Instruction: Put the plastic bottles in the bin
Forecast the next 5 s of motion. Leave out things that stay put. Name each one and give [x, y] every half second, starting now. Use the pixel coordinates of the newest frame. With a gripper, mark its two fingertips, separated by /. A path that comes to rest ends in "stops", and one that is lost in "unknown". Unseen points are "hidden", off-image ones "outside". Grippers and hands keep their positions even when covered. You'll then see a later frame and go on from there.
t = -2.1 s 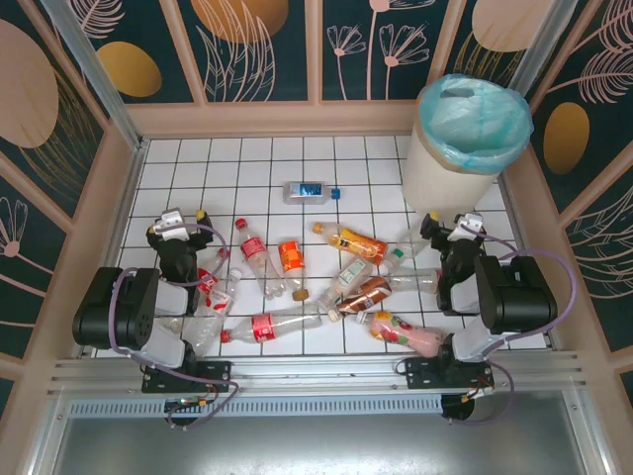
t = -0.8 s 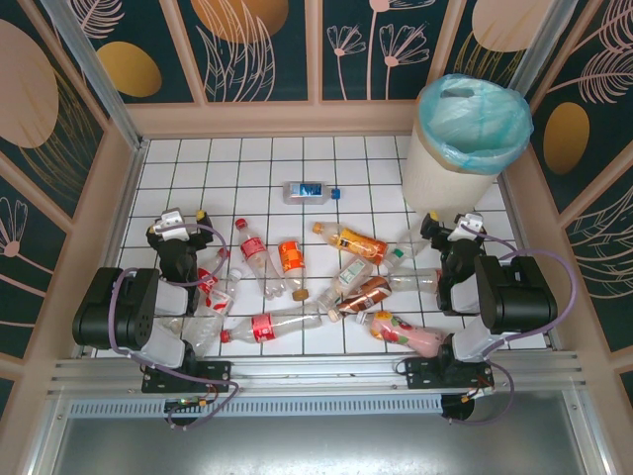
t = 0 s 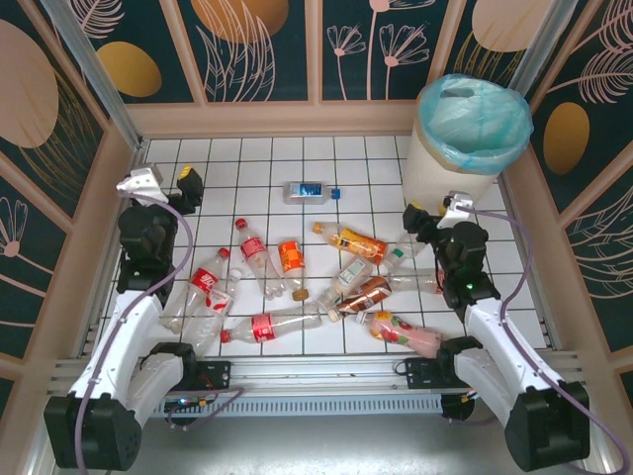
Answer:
clear cola bottle with red cap: [260, 260] [260, 260] [260, 260] [260, 261] [261, 261] [263, 254] [270, 217] [278, 180] [393, 121] [460, 90] [457, 102]
small bottle with orange label: [293, 268] [293, 268] [293, 268] [293, 268] [293, 268] [295, 268] [304, 264] [313, 261] [308, 262] stops
robot's left gripper: [155, 172]/[187, 166] [188, 214]/[216, 207] [195, 242]/[221, 233] [196, 245]/[221, 237] [196, 244]/[220, 236] [194, 244]/[219, 235] [191, 243]/[217, 234] [179, 220]/[205, 212] [215, 154]/[238, 151] [323, 118]/[348, 125] [368, 124]/[392, 134]
robot's right gripper: [413, 202]/[438, 205] [339, 207]/[362, 203] [264, 203]/[284, 196] [232, 215]/[249, 209] [233, 228]/[248, 222] [238, 224]/[248, 220] [241, 219]/[248, 217] [254, 122]/[261, 119] [429, 32]/[442, 31] outside/[549, 2] [504, 56]/[516, 58]

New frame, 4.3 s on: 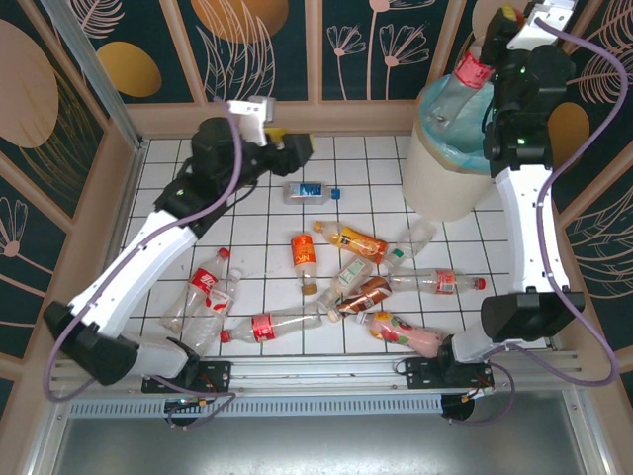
clear cola bottle with red cap: [462, 85] [458, 97] [455, 110] [451, 122] hidden hidden hidden hidden hidden hidden hidden
robot's left gripper: [285, 130]/[309, 134] [361, 116]/[386, 127] [364, 129]/[389, 139] [358, 135]/[385, 145] [352, 138]/[379, 148] [339, 140]/[367, 150] [286, 199]/[314, 207] [238, 247]/[267, 244] [189, 266]/[217, 253] [154, 247]/[189, 229] [143, 236]/[180, 216]
robot's right gripper: [509, 6]/[523, 9] [526, 29]/[540, 32] [482, 80]/[493, 82] [474, 80]/[490, 81] [486, 75]/[503, 77] [488, 83]/[503, 87] [397, 150]/[409, 150] [304, 261]/[315, 248] [245, 343]/[245, 320] [231, 351]/[229, 332] [233, 344]/[231, 326]

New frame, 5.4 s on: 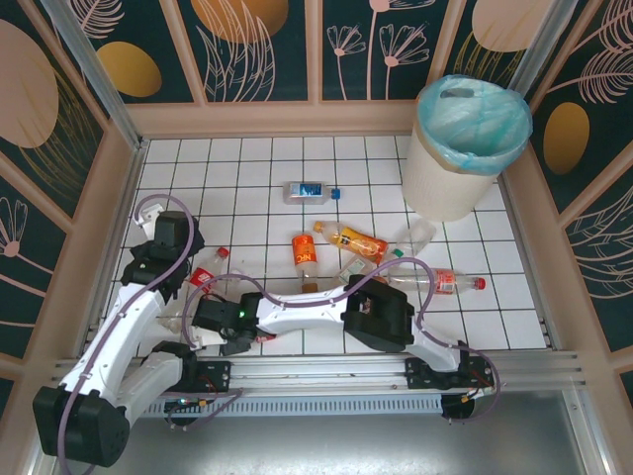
clear cola bottle with red cap: [274, 325] [274, 325] [295, 287] [316, 250] [344, 209] [396, 157] [448, 104] [452, 115] hidden hidden hidden
robot's left gripper: [148, 246]/[184, 229] [148, 246]/[185, 228] [144, 222]/[180, 203] [140, 193]/[174, 175] [182, 156]/[208, 141] [294, 122]/[322, 122] [335, 152]/[362, 165] [322, 177]/[349, 190] [312, 174]/[341, 188] [307, 178]/[337, 191] [288, 182]/[322, 191]
robot's right gripper: [231, 344]/[228, 326] [231, 339]/[230, 329] [228, 330]/[227, 319] [230, 291]/[232, 279] [309, 159]/[317, 150] [444, 44]/[457, 40] [479, 30]/[492, 29] [456, 74]/[468, 74] [452, 93]/[475, 94] [458, 84]/[484, 85] [377, 127]/[399, 121]

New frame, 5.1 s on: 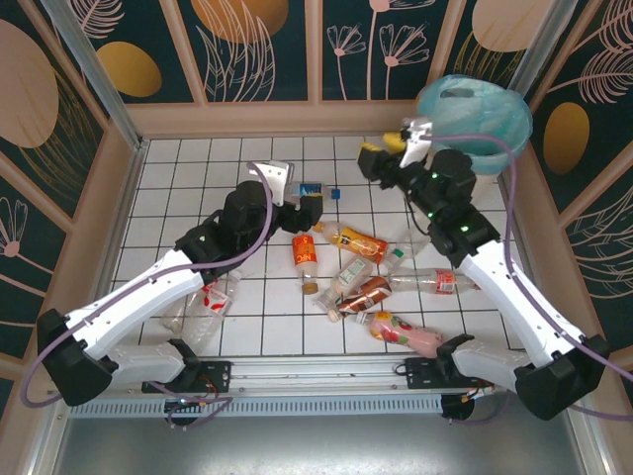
robot's left gripper: [284, 186]/[318, 195] [260, 215]/[294, 217] [249, 247]/[282, 244] [237, 267]/[263, 261] [210, 283]/[232, 272] [208, 293]/[227, 281] [209, 295]/[227, 283] [209, 297]/[228, 284] [210, 298]/[229, 285] [210, 298]/[229, 285] [209, 278]/[227, 265]
robot's right gripper: [363, 144]/[384, 137] [328, 217]/[346, 209] [321, 246]/[338, 238] [287, 253]/[301, 251] [248, 262]/[260, 263] [236, 268]/[249, 271] [232, 268]/[244, 273] [230, 269]/[241, 275] [229, 270]/[238, 275] [231, 272]/[236, 275] [239, 262]/[244, 264]

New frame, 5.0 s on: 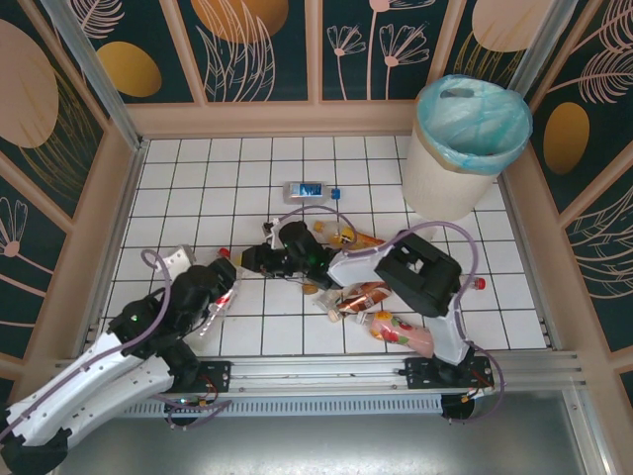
clear bottle with white cap: [215, 306] [239, 262] [282, 193] [336, 122] [376, 99] [418, 104] [459, 109] [472, 126] [460, 145] hidden hidden
robot's left gripper: [209, 277]/[227, 264] [192, 196]/[216, 185] [253, 118]/[283, 112] [309, 83]/[337, 77] [343, 67]/[371, 65] [368, 103]/[393, 105] [369, 124]/[393, 128] [364, 148]/[387, 152] stops
robot's right gripper: [239, 261]/[244, 263] [254, 228]/[260, 227] [319, 149]/[327, 146] [387, 82]/[396, 81] [421, 54]/[432, 53] [529, 38]/[539, 41] [549, 46]/[560, 50] [499, 90]/[510, 92] [466, 119]/[476, 119] [460, 134]/[468, 134] [457, 133]/[471, 134]

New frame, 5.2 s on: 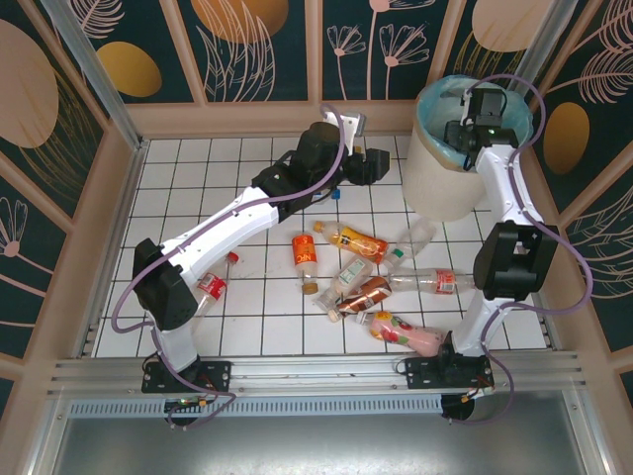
robot's left gripper: [360, 150]/[386, 155] [358, 148]/[385, 153] [311, 172]/[340, 175] [234, 220]/[265, 214] [203, 257]/[232, 245] [201, 270]/[230, 256] [205, 272]/[233, 256] [204, 272]/[231, 256] [197, 265]/[224, 247] [192, 262]/[218, 243] [180, 251]/[207, 230]
robot's right gripper: [453, 134]/[472, 135] [455, 110]/[489, 114] [404, 143]/[435, 142] [303, 218]/[323, 203] [252, 269]/[268, 252] [247, 277]/[265, 261] [249, 273]/[267, 256] [244, 271]/[263, 255] [234, 260]/[253, 246] [237, 254]/[257, 242] [241, 254]/[261, 243]

